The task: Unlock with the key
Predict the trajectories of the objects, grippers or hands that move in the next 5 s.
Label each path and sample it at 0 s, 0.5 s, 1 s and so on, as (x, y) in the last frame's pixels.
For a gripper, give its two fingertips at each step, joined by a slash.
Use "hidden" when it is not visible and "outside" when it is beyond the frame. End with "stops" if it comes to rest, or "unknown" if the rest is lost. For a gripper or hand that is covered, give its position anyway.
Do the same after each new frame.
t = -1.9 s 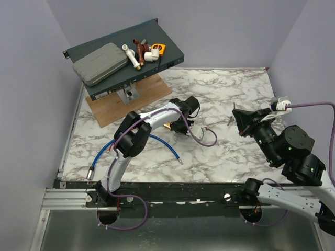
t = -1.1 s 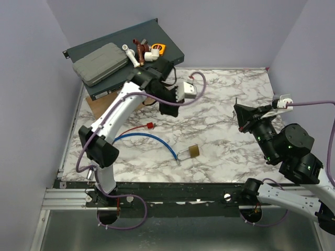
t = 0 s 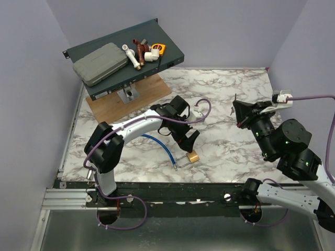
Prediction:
brass padlock: (189, 158) (189, 159) (189, 159) (189, 159) (184, 152) (179, 146) hidden (181, 141) stops
small keys on a ring: (234, 104) (239, 103) (240, 103) (242, 104) (241, 102) (238, 100) (231, 101) (235, 99) (238, 98) stops
robot's left gripper: (184, 140)/(192, 152) (188, 144)/(195, 158) (190, 149)/(196, 164) (191, 151)/(195, 162) (191, 152)/(194, 162) (178, 140)/(177, 148) (172, 150)/(171, 154) (183, 130)/(192, 144) (180, 132)/(193, 143) (180, 133)/(193, 143) (178, 130)/(192, 139)
robot's right gripper: (235, 100)/(235, 100) (239, 98)/(239, 98) (242, 98)/(243, 98) (242, 99)/(242, 99) (242, 97)/(242, 97) (239, 94)/(240, 94) (231, 96)/(231, 96) (237, 94)/(237, 94) stops

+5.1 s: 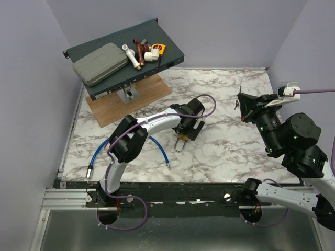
brass padlock: (181, 142) (181, 142) (178, 145) hidden hidden (163, 141) (165, 128) (161, 116) (150, 106) stops
small keys on a ring: (239, 97) (238, 96) (237, 96) (230, 99) (220, 103) (201, 116) (194, 121) (184, 124) (172, 125) (170, 125) (169, 125)
robot's left gripper: (177, 130)/(192, 139) (177, 133)/(189, 140) (180, 136)/(188, 142) (178, 132)/(183, 141) (168, 128)/(168, 141) (171, 141)/(168, 152) (175, 133)/(172, 142) (167, 112)/(164, 119) (158, 110)/(155, 116) stops
robot's right gripper: (239, 92)/(239, 92) (238, 91)/(238, 91) (237, 91)/(237, 91) (236, 90)/(237, 90) (220, 98)/(220, 98) (199, 115)/(199, 115) (195, 121)/(195, 121) (183, 121)/(183, 121) (171, 122)/(171, 122) (169, 124)/(169, 124) (168, 124)/(168, 124)

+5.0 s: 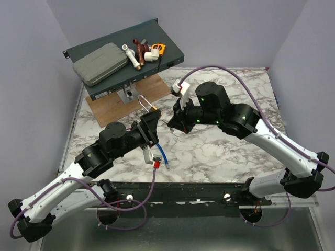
small keys on a ring: (169, 125) (167, 125) (166, 124) (165, 123) (165, 123) (164, 121) (163, 120) stops
robot's right gripper: (168, 124)/(168, 124) (166, 124)/(166, 124) (164, 122)/(164, 122) (164, 122)/(164, 122) (164, 121)/(164, 120) (163, 119)/(163, 119) stops

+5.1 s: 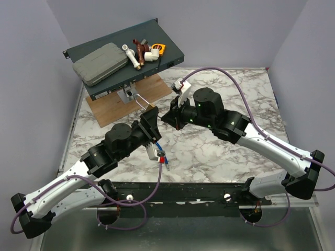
brass padlock: (146, 104) (145, 102) (144, 102) (144, 101) (145, 100) (145, 99) (145, 99) (149, 98) (153, 101) (156, 124) (171, 137)
small keys on a ring: (162, 119) (161, 117) (160, 115) (160, 114) (161, 113) (160, 113) (158, 114) hidden hidden (172, 133) hidden
robot's left gripper: (157, 109)/(152, 115) (156, 106)/(152, 112) (156, 106)/(152, 113) (155, 103)/(152, 111) (156, 103)/(153, 111) (156, 104)/(152, 111) (155, 104)/(151, 111) (156, 103)/(153, 109) (159, 108)/(156, 114) (154, 115)/(153, 124) (160, 148)/(160, 149)
robot's right gripper: (161, 118)/(161, 118) (160, 116)/(160, 116) (160, 114)/(160, 114) (160, 112)/(160, 112) (160, 112)/(160, 112) (159, 113)/(160, 113) (157, 113)/(157, 113) (154, 113)/(154, 113) (159, 117)/(159, 117) (172, 128)/(172, 128) (184, 129)/(184, 129)

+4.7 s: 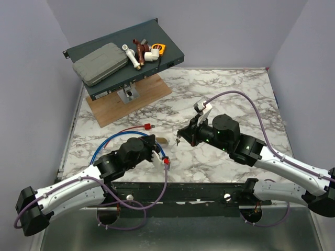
brass padlock: (159, 141) (179, 135) (185, 134) hidden hidden hidden (185, 134) (185, 134) hidden hidden hidden
small keys on a ring: (178, 139) hidden (176, 134) (168, 135) hidden hidden (164, 135) hidden hidden hidden (165, 130)
robot's left gripper: (155, 136)/(155, 137) (161, 147)/(161, 150) (171, 118)/(176, 139) (171, 134)/(172, 143) (169, 144)/(169, 144) (167, 138)/(168, 139) (166, 130)/(166, 130) (166, 126)/(166, 126) (164, 123)/(164, 126) (163, 126)/(164, 136) (160, 123)/(163, 137)
robot's right gripper: (178, 131)/(178, 131) (186, 129)/(186, 129) (177, 128)/(177, 128) (167, 131)/(167, 131) (165, 138)/(165, 138) (167, 141)/(173, 127) (163, 139)/(169, 126) (160, 129)/(160, 129) (164, 128)/(164, 128) stops

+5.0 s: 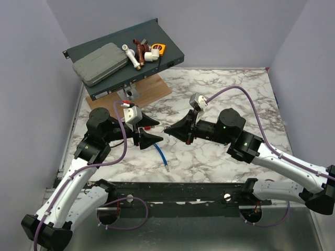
small keys on a ring: (165, 130) (165, 129) (164, 128) (163, 128) (163, 136) (162, 140) (163, 142) (162, 141) hidden hidden hidden
robot's left gripper: (160, 123)/(163, 137) (163, 127)/(164, 130) (164, 127)/(165, 134) (163, 129)/(163, 129) (160, 134)/(160, 135) (161, 141)/(161, 142) (161, 142)/(161, 142) (162, 141)/(162, 142) (162, 141)/(162, 141) (161, 141)/(161, 145) (128, 142)/(133, 154)
robot's right gripper: (164, 129)/(164, 129) (163, 129)/(163, 129) (163, 128)/(163, 128) (164, 129)/(164, 128) (167, 137)/(170, 130) (165, 142)/(167, 130) (163, 141)/(163, 138) (165, 141)/(165, 139) (169, 142)/(170, 134) (170, 141)/(172, 133) (174, 141)/(179, 132)

